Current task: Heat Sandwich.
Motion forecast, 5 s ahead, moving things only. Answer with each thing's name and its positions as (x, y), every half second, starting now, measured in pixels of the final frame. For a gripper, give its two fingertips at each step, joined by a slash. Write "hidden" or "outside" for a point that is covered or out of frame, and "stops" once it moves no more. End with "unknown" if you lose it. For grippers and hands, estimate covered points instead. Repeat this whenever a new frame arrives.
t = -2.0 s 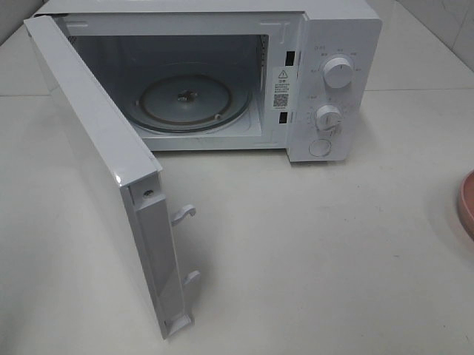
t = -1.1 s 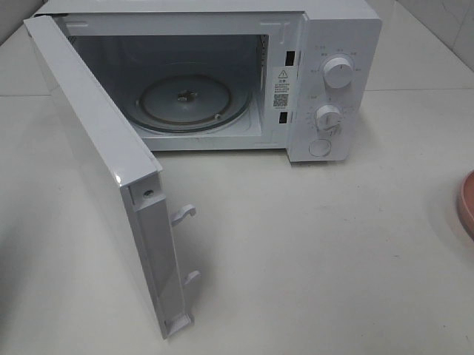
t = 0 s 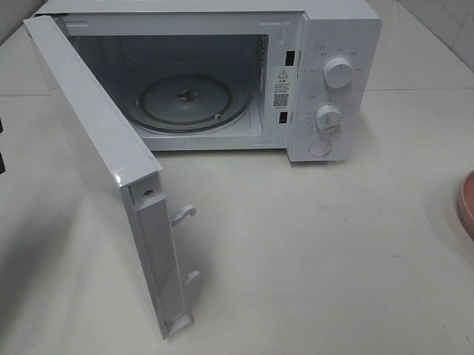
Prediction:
white microwave door: (108, 170) (136, 150) (157, 131) (166, 111) (173, 96) (173, 94) stops
left gripper: (1, 127)/(4, 167) (65, 123)/(69, 167) (124, 114)/(131, 159) (175, 97)/(188, 139) (220, 83)/(238, 121) (240, 76)/(260, 112) (260, 70)/(282, 103) (270, 67)/(293, 98) (272, 67)/(296, 96) (270, 77)/(292, 105) (261, 104)/(278, 131)

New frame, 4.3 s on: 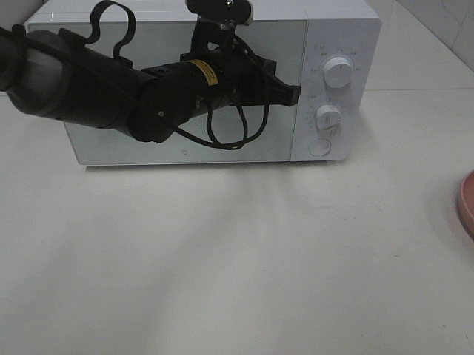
left gripper: (274, 67)/(298, 95) (265, 94)/(283, 121) (256, 120)/(269, 146) (231, 143)/(239, 172) (170, 146)/(179, 186) outside outside outside outside outside outside

